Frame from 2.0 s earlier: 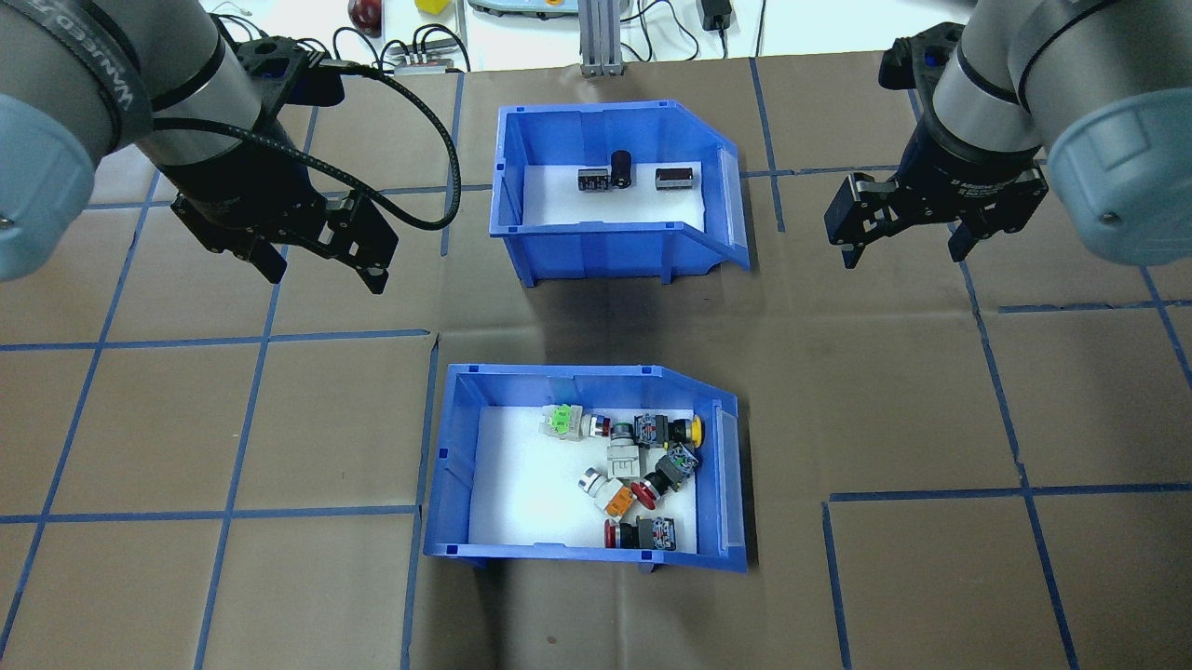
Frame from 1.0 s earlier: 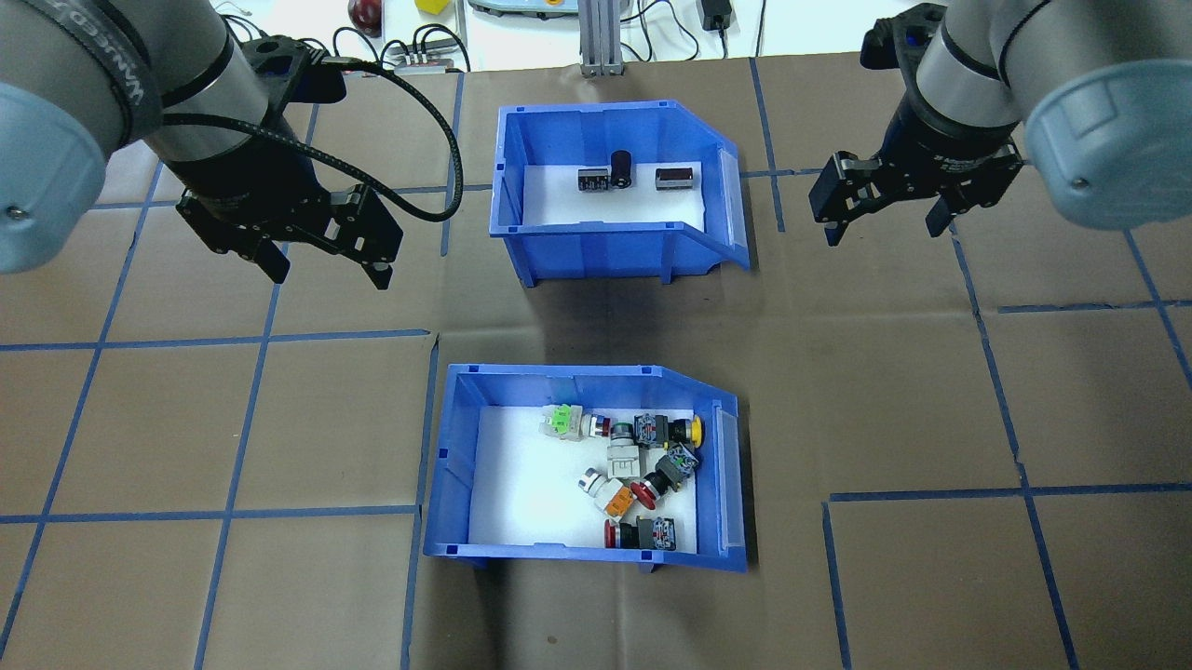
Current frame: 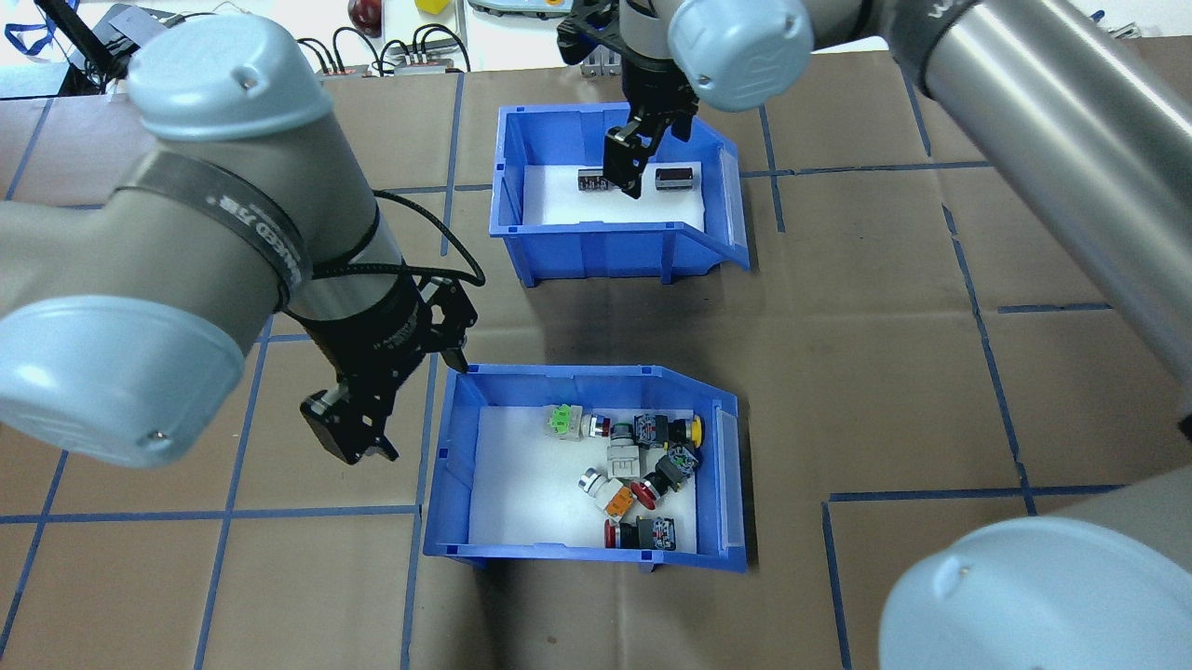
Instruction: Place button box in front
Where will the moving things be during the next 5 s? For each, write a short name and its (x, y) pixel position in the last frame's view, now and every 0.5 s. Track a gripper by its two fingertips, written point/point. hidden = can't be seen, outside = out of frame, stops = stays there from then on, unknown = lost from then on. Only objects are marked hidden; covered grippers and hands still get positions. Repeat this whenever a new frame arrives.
blue bin with colored buttons: (587, 467) (587, 467) (587, 467) (587, 467) (587, 467) (588, 469) (587, 450) (562, 349) (562, 245) (587, 211) (611, 199)
blue bin with black capacitors: (618, 194) (618, 194) (618, 194) (618, 194) (619, 194) (620, 194) (669, 145) (790, 93) (904, 109) (935, 183) (950, 242)
robot's left gripper: (385, 449)/(453, 372) (474, 537)/(503, 448) (498, 590)/(519, 500) (510, 601)/(529, 513) (532, 588)/(545, 531) (563, 573)/(563, 569) (577, 550)/(577, 550) (544, 446)/(544, 446) (538, 319)/(538, 318) (574, 261)/(574, 259) (589, 262)/(590, 258)
robot's right gripper: (636, 192)/(682, 141) (592, 207)/(609, 142) (581, 234)/(588, 174) (586, 258)/(590, 204) (591, 253)/(592, 239) (593, 238)/(593, 235) (640, 182)/(640, 178) (769, 126)/(769, 123) (905, 152)/(904, 148) (957, 236)/(955, 232) (969, 310)/(967, 305)

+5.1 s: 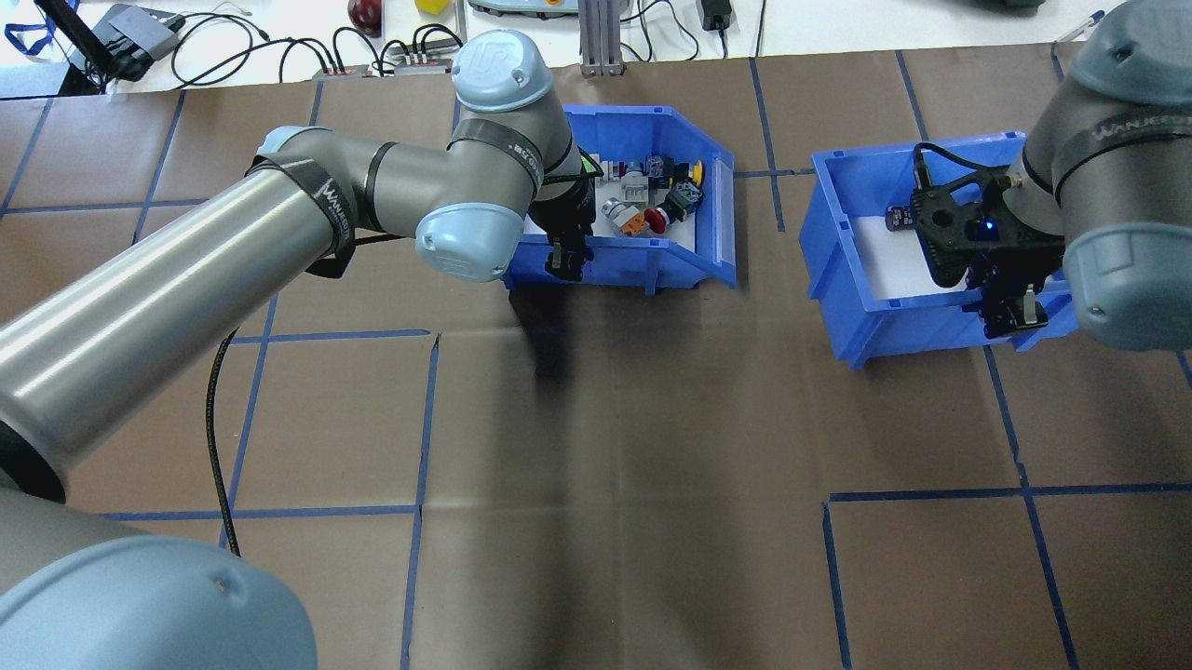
blue bin with black capacitors: (950, 246) (947, 286) (944, 316) (942, 335) (934, 353) (905, 368) (842, 386) (779, 404) (718, 414) (696, 421) (688, 424)
robot's left gripper: (590, 263)/(591, 259) (599, 274)/(601, 266) (598, 300)/(617, 241) (582, 273)/(606, 212) (440, 246)/(496, 185) (267, 251)/(364, 206) (215, 252)/(327, 233) (245, 263)/(350, 259) (247, 287)/(351, 287) (243, 289)/(349, 284) (238, 291)/(345, 285)
robot's right gripper: (969, 314)/(968, 309) (971, 356)/(969, 351) (972, 395)/(970, 389) (968, 416)/(966, 410) (960, 439)/(958, 432) (914, 454)/(913, 446) (843, 478)/(842, 470) (766, 498)/(765, 489) (700, 506)/(699, 497) (675, 510)/(674, 494) (667, 545)/(663, 459)

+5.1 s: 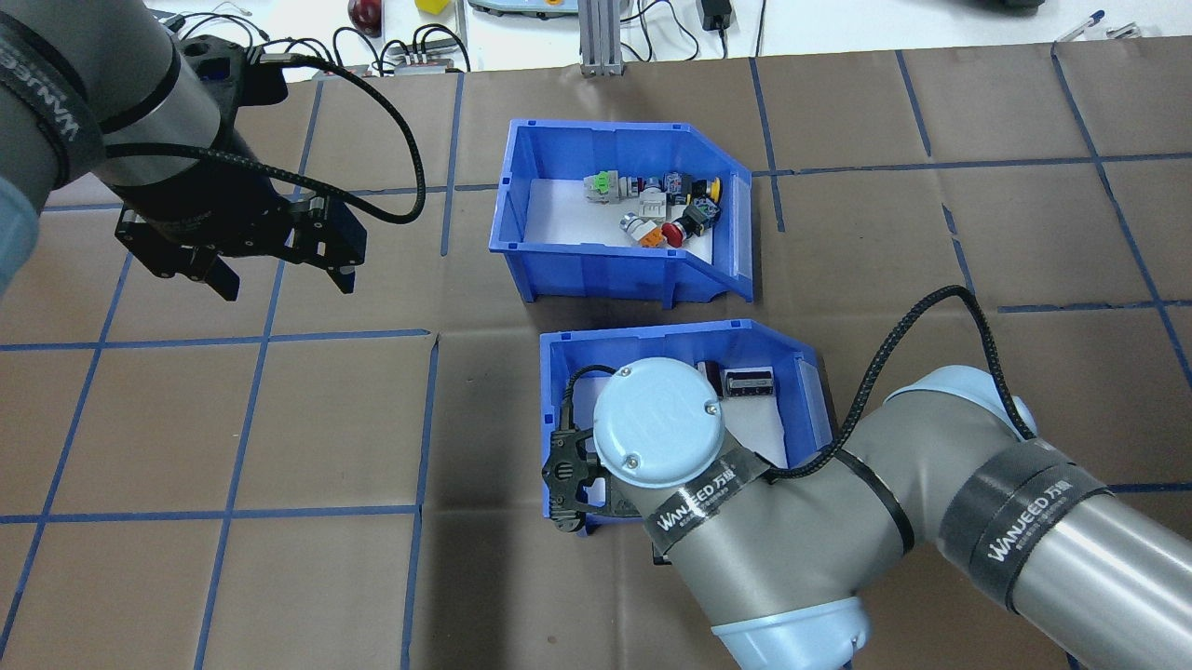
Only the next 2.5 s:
robot's right gripper: (667, 544)/(663, 458) (677, 523)/(675, 430) (752, 426)/(771, 336) (819, 331)/(882, 269) (846, 256)/(943, 239) (854, 237)/(954, 229)

